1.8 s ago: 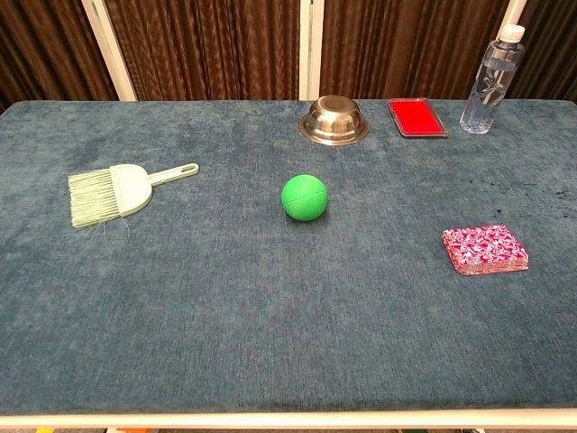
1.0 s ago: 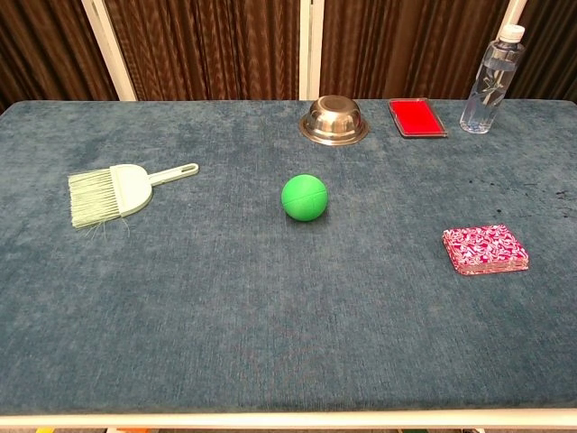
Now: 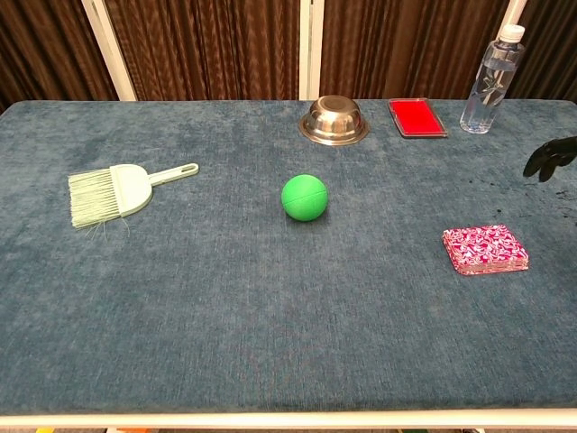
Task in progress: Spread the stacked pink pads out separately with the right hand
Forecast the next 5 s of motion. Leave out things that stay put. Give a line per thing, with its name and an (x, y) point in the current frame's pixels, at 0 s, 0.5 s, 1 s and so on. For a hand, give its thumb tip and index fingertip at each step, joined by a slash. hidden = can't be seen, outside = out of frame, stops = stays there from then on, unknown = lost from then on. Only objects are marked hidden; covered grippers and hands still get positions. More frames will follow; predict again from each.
pink patterned pad: (485, 245) (485, 245) (485, 245) (485, 245) (485, 245) (485, 245) (485, 246) (485, 247) (484, 244) (482, 235) (481, 210)
right hand: (575, 221)/(526, 175) (527, 241)/(484, 201) (513, 254)/(471, 213) (509, 265)/(462, 218) (504, 270)/(455, 221) (499, 269)/(453, 222) (497, 270)/(453, 225) (496, 270)/(454, 229) (495, 263)/(460, 226) (492, 254)/(458, 217) (490, 229)/(459, 192)

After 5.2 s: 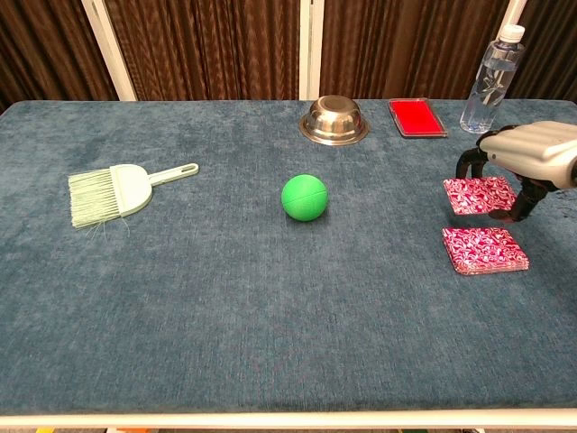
pink patterned pad: (481, 196) (453, 188) (440, 195) stops
pink patterned pad: (485, 249) (485, 249) (485, 249) (485, 249) (485, 249) (485, 249) (485, 249) (485, 249) (485, 250) (485, 246) (487, 232)
right hand: (490, 214)/(460, 179) (454, 205)/(433, 172) (463, 214)/(418, 150) (485, 221)/(432, 150) (504, 268)/(447, 190) (501, 281)/(445, 209) (498, 279)/(451, 220) (494, 276)/(455, 227) (492, 273)/(459, 232) (492, 267)/(460, 229) (489, 253)/(460, 214)

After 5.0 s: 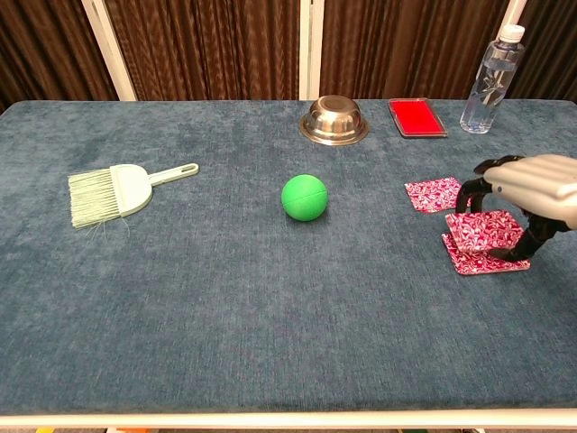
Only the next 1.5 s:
pink patterned pad: (487, 231) (529, 205) (575, 218) (572, 227)
right hand: (489, 253)/(460, 213) (531, 225)/(503, 186) (575, 237)/(562, 198) (575, 242)/(546, 185)

